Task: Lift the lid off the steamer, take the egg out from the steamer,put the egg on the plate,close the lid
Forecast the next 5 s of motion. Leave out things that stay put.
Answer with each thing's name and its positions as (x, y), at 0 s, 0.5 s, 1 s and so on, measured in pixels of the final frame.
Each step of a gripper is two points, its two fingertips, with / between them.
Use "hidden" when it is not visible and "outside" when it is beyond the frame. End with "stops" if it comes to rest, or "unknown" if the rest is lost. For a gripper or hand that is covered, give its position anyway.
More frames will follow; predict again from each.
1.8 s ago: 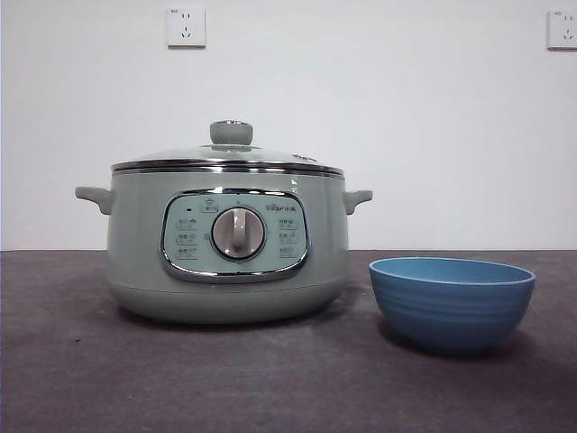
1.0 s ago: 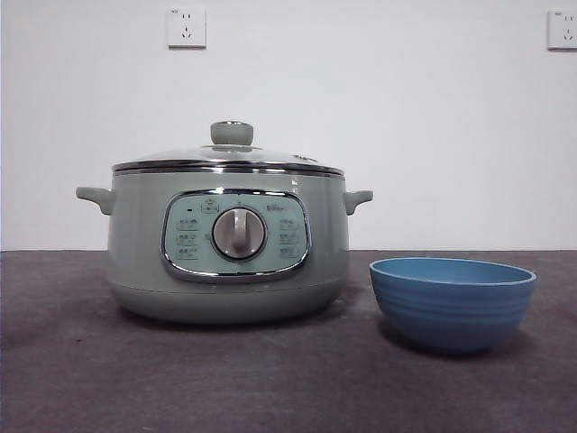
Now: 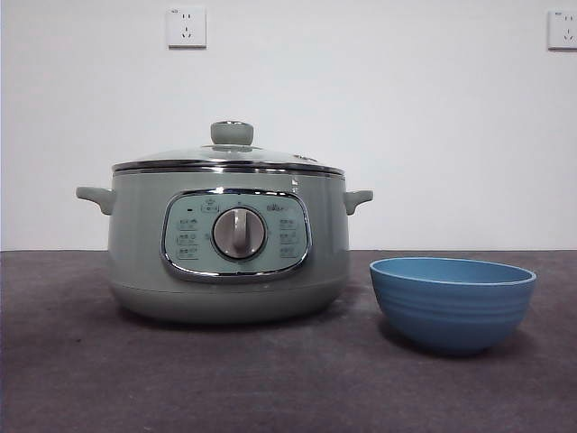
glass lid with knob: (228, 154) (228, 154) (228, 154) (228, 154) (228, 154) (228, 154) (228, 154) (227, 153) (220, 133) (188, 40) hidden
left gripper: outside outside outside (151, 45)/(196, 8) (197, 88)/(248, 65) (211, 129)/(265, 114) (213, 145)/(262, 139) (213, 144)/(257, 142) (205, 121)/(250, 119) (166, 13)/(222, 9) outside

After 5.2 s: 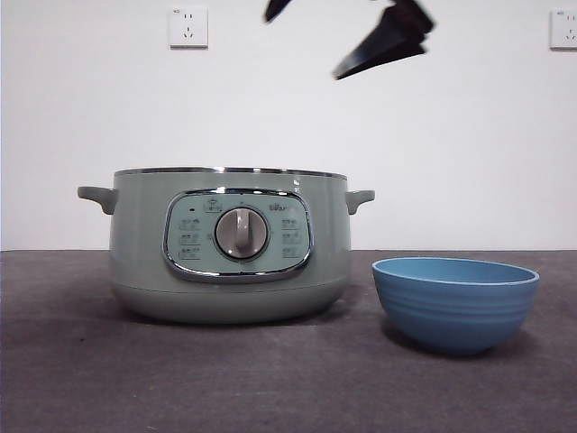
brown egg: hidden hidden hidden hidden hidden (289, 54) hidden (453, 109) (437, 250) hidden hidden
right gripper: (267, 21)/(334, 77) (200, 178)/(272, 183) (201, 208)/(270, 211) (206, 220)/(263, 223) (225, 194)/(266, 199) (249, 98)/(292, 109) outside (413, 123)/(462, 127) (400, 277)/(447, 276) (409, 320)/(460, 320) (395, 206)/(460, 213)

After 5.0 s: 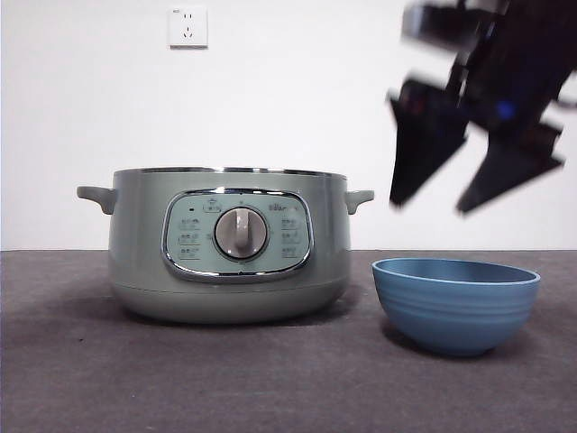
glass lid with knob: hidden (168, 30) (210, 95) (219, 133) (224, 147) (228, 149) (230, 154) stops
left gripper: outside outside (195, 70)/(242, 67) (206, 116)/(250, 114) (211, 135)/(254, 134) (214, 137)/(258, 136) (216, 144)/(260, 143) (216, 144)/(260, 143) (212, 140)/(267, 137) (204, 107)/(265, 95) outside

